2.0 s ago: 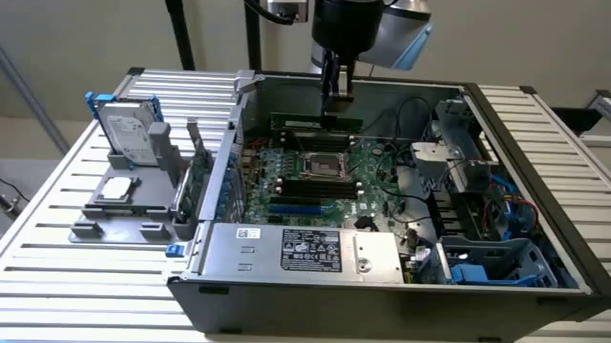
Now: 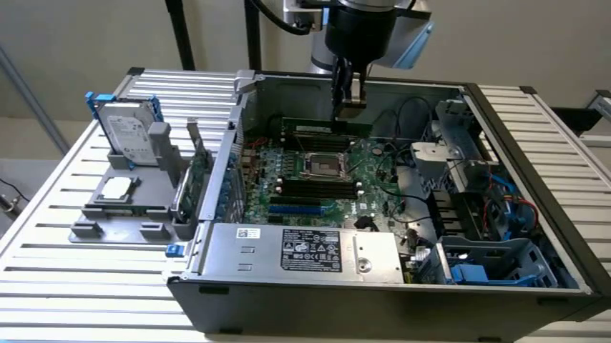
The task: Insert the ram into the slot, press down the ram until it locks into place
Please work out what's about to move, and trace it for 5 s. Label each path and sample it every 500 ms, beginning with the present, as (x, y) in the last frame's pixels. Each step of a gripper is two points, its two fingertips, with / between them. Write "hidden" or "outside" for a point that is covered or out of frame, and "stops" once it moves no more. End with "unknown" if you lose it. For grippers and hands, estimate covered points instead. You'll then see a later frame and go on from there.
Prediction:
green RAM stick: (327, 129) (328, 133) (329, 137) (329, 142) (328, 146) (328, 151) (327, 156) (326, 161) (325, 165) (324, 169) (324, 173)
black robot gripper: (339, 129)/(339, 125) (339, 133)/(339, 130) (340, 138)/(340, 134) (340, 143)/(340, 139) (339, 147)/(339, 143) (338, 152)/(338, 148) (337, 156)/(337, 152) (336, 161)/(336, 157) (334, 165)/(334, 161) (333, 169)/(333, 165) (332, 173)/(332, 169)

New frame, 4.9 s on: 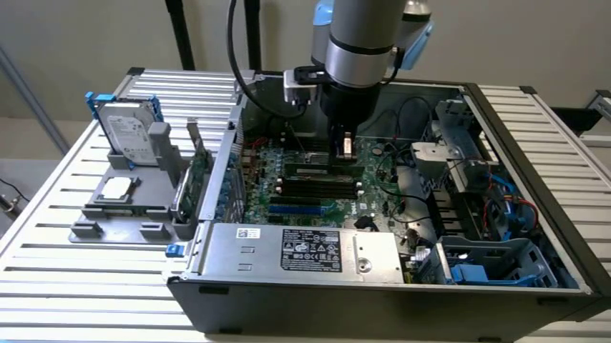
green RAM stick: (324, 172) (323, 175) (323, 177) (322, 180) (322, 182) stops
black robot gripper: (332, 172)/(332, 169) (332, 175)/(332, 171) (331, 177)/(331, 173) (331, 180)/(331, 176) (330, 182)/(330, 178) stops

